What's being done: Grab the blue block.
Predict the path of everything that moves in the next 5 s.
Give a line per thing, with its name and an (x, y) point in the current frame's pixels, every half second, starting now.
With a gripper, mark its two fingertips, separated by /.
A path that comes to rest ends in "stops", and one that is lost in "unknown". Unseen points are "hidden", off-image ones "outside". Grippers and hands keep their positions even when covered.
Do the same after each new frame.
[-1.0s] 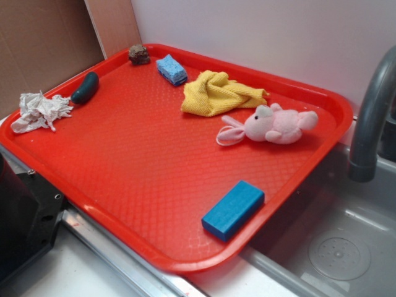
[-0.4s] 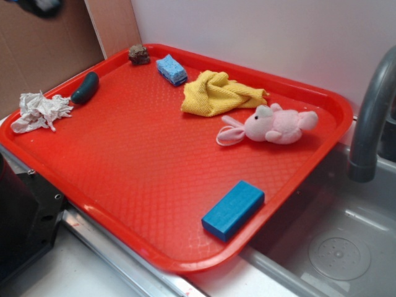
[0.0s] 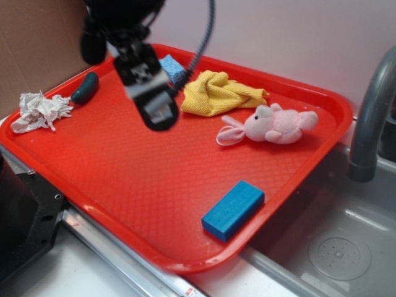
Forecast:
blue rectangular block: (233, 210) (233, 210) (233, 210) (230, 208) (212, 194) (212, 194) (212, 194) (212, 194) (183, 195) (102, 113) (54, 64)
robot's right gripper: (145, 74)/(161, 103) (166, 94)/(180, 126) (217, 176)/(239, 220) (242, 181)/(266, 222) (185, 169)/(205, 208) (188, 157)/(194, 196) (218, 158)/(220, 200) (224, 179)/(207, 220) (214, 185)/(207, 218) (104, 94)/(115, 118) (51, 24)/(82, 35)

